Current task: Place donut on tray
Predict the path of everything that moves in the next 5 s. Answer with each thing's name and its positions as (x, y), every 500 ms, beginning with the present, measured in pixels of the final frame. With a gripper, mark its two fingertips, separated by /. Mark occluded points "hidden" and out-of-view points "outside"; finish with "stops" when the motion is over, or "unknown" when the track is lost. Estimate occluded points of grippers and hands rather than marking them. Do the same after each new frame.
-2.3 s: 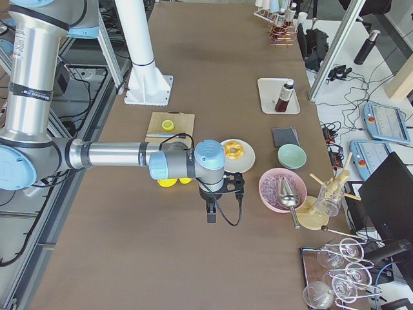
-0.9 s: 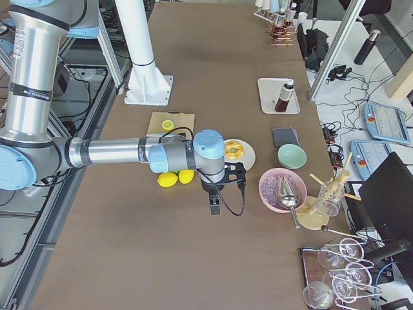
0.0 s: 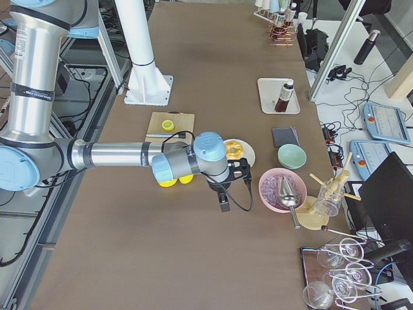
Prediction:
white round plate: (236, 156) (236, 156) (236, 156) (235, 156) (234, 156) (234, 147) (234, 136) (236, 103) (237, 70) (237, 50) (236, 49)
yellow glazed donut: (234, 150) hidden hidden hidden hidden hidden hidden hidden hidden (238, 47) (236, 46)
robot's left gripper: outside outside (249, 6)/(248, 9) (249, 8)/(249, 10) (251, 8)/(250, 10) (251, 8)/(250, 10) (251, 7)/(251, 9) (250, 9)/(251, 9) (243, 21)/(245, 20) (238, 32)/(239, 31) (235, 34)/(237, 33)
robot's right gripper: (222, 186)/(226, 208) (238, 162)/(243, 181) (240, 149)/(242, 165) (239, 162)/(240, 178) (238, 163)/(239, 175) (237, 168)/(237, 169) (238, 152)/(238, 153) (241, 107)/(241, 107) (236, 70)/(236, 71) (235, 58)/(235, 58) (233, 57)/(233, 57)

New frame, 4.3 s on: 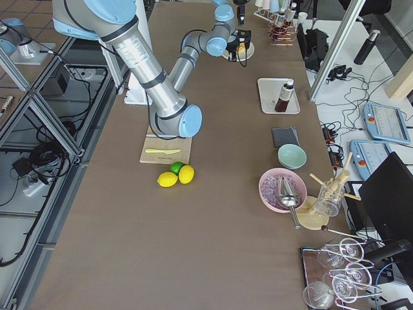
white round plate: (237, 50) (237, 49) (236, 48) (235, 47) (235, 47) (236, 46) (236, 45) (237, 43) (244, 46) (257, 54) (269, 62)
yellow glazed donut: (238, 48) (237, 47) (236, 45) (235, 44) (235, 44) (236, 44) (237, 43) (238, 42) (246, 45) (257, 53) (268, 61)
robot's left gripper: (240, 27)/(241, 26) (236, 34)/(237, 33) (235, 35)/(236, 34) (234, 36)/(235, 35) (234, 36)/(235, 36) (234, 37)/(235, 36) (234, 37)/(234, 37) (235, 37)/(235, 37) (237, 39)/(237, 39) (245, 43)/(245, 43) (263, 54)/(263, 54)
robot's right gripper: (235, 61)/(235, 61) (234, 56)/(234, 57) (232, 57)/(232, 58) (232, 57)/(232, 57) (232, 56)/(232, 57) (233, 56)/(233, 56) (234, 56)/(234, 56) (236, 51)/(234, 57) (236, 41)/(234, 55) (237, 41)/(235, 55) (237, 46)/(235, 60)

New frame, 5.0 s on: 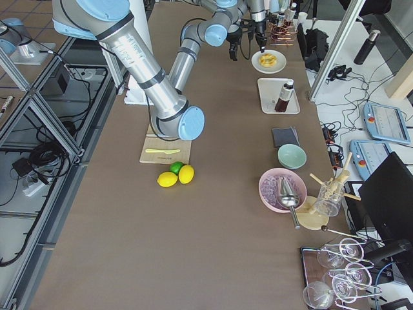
white round plate: (268, 61) (275, 71) (282, 80) (281, 84) (279, 86) stops
yellow glazed donut: (268, 60) (274, 69) (280, 78) (280, 82) (278, 85) stops
robot's left gripper: (262, 53)/(262, 53) (275, 62)/(276, 62) (276, 71)/(277, 71) (273, 76)/(273, 76) (273, 70)/(276, 74) (270, 45)/(273, 50) (269, 14)/(269, 20) outside outside outside outside
robot's right gripper: (238, 45)/(235, 60) (238, 46)/(236, 60) (237, 52)/(237, 67) (237, 58)/(237, 72) (242, 69)/(243, 83) (254, 100)/(257, 115) (247, 144)/(254, 163) (233, 189)/(242, 212) (206, 224)/(215, 249) (201, 233)/(206, 260) (202, 232)/(205, 259)

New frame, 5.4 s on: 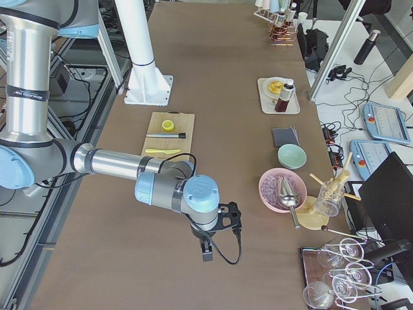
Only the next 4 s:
robot's right gripper: (204, 228)/(207, 254) (205, 223)/(210, 248) (209, 218)/(211, 242) stops

